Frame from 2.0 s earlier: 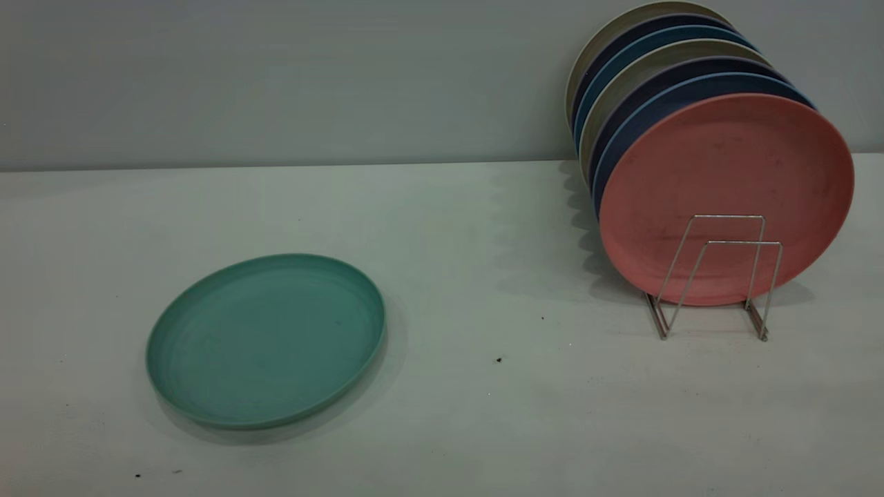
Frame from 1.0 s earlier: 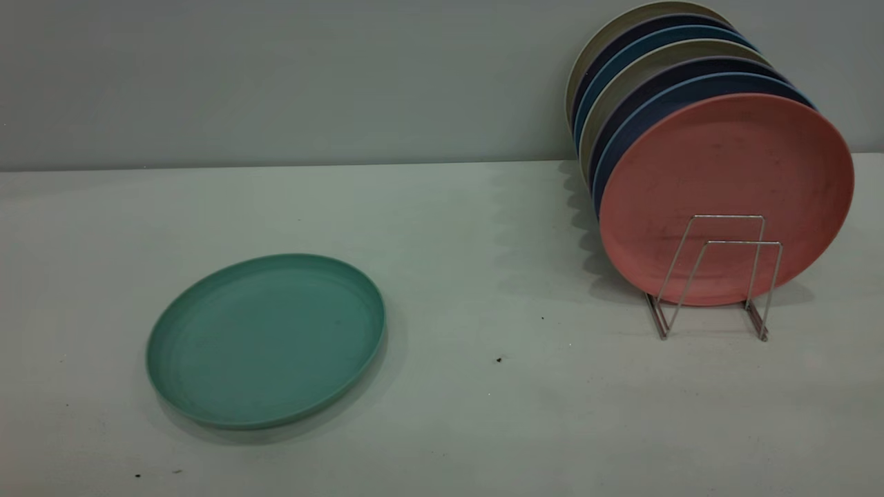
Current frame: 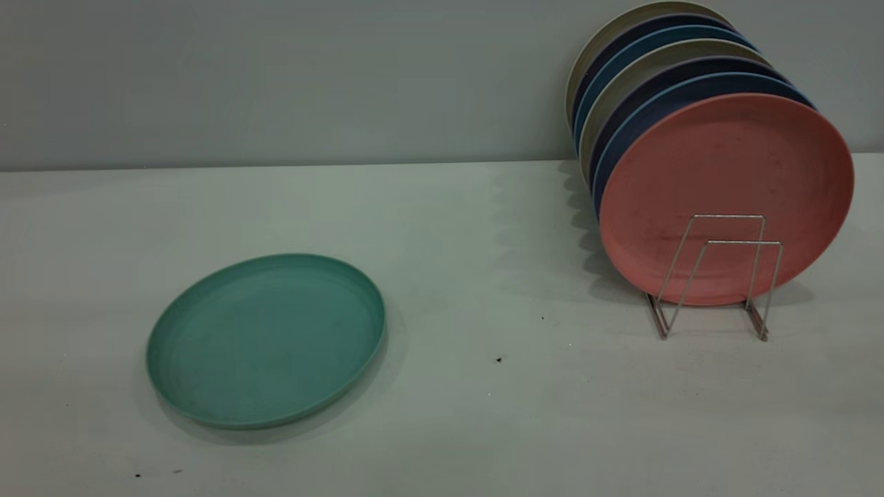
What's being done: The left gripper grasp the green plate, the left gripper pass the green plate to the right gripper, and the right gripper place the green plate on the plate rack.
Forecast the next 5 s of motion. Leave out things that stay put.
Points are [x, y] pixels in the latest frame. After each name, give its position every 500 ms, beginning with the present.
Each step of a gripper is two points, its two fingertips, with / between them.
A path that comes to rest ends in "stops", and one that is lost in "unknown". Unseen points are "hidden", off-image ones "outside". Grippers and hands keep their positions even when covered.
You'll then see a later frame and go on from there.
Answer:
green plate: [267, 341] [267, 341] [267, 341] [269, 338] [275, 320] [282, 290] [288, 260] [335, 251] [433, 268] [530, 284] [577, 272]
left gripper: outside outside [153, 308]/[104, 340] [189, 346]/[146, 380] [194, 325]/[157, 353] [191, 298]/[166, 316] [189, 271]/[175, 279] [227, 257]/[218, 260] [315, 262]/[306, 265] [401, 266]/[392, 269] [436, 254]/[426, 257]
right gripper: outside outside outside outside outside outside outside [761, 146]/[809, 164] [714, 187]/[754, 203] [668, 228]/[702, 240] [672, 229]/[699, 238]

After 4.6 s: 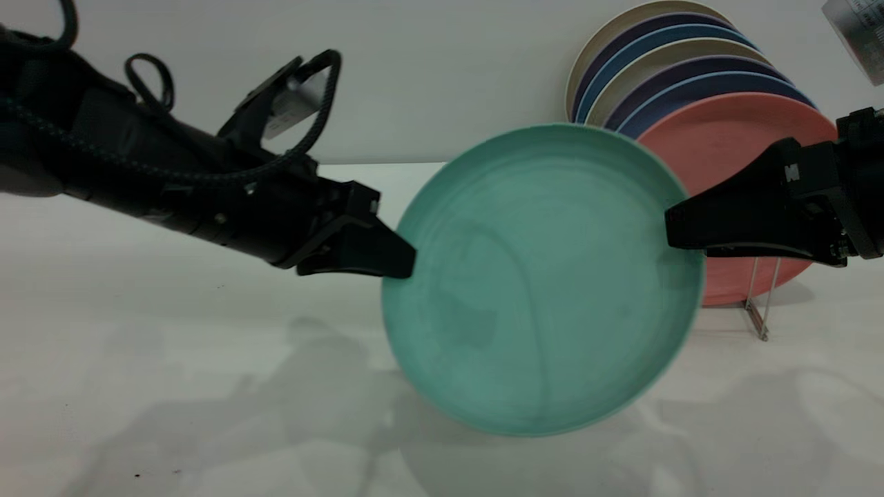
green plate: [543, 280] [585, 270] [606, 272] [599, 273] [629, 293] [706, 275] [756, 179] [766, 129] [764, 94] [755, 117] [751, 144]
left gripper: [412, 262]/[402, 265] [442, 252]/[432, 254] [460, 242]/[450, 247] [382, 302]/[336, 318] [229, 339]/[179, 336] [105, 334]/[47, 319] stops
right gripper: [668, 228]/[703, 240] [672, 229]/[698, 238] [691, 240]/[700, 243] [684, 240]/[694, 242] [704, 248]/[713, 251] [748, 198]/[757, 202] [776, 95]/[784, 99] [785, 41]/[792, 45] [787, 1]/[794, 6] [765, 34]/[772, 38] [760, 70]/[767, 74]

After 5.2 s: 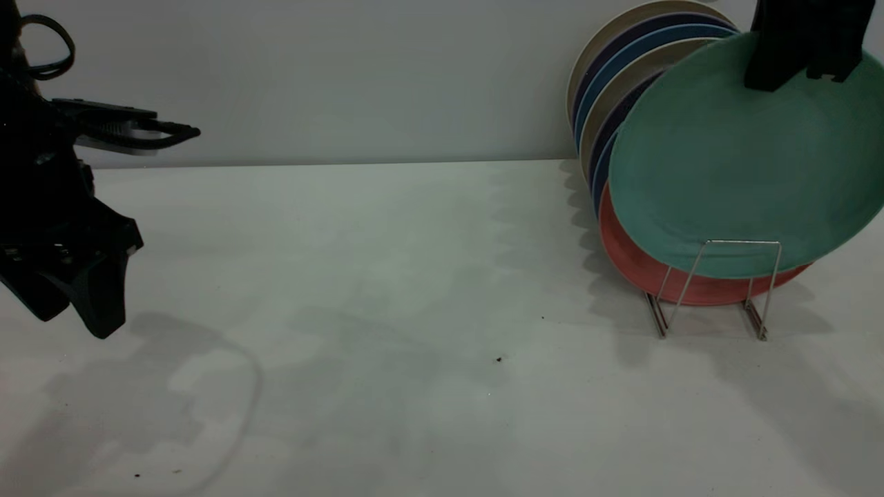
green plate: [750, 155] [745, 189] [740, 224] stops
left gripper: [108, 330]/[50, 315] [94, 326]/[33, 310] [80, 322]/[17, 305] outside outside outside outside outside outside outside outside
right gripper: [760, 86]/[767, 88] [764, 119]/[789, 111] [768, 152]/[811, 134] outside outside outside outside outside outside outside outside

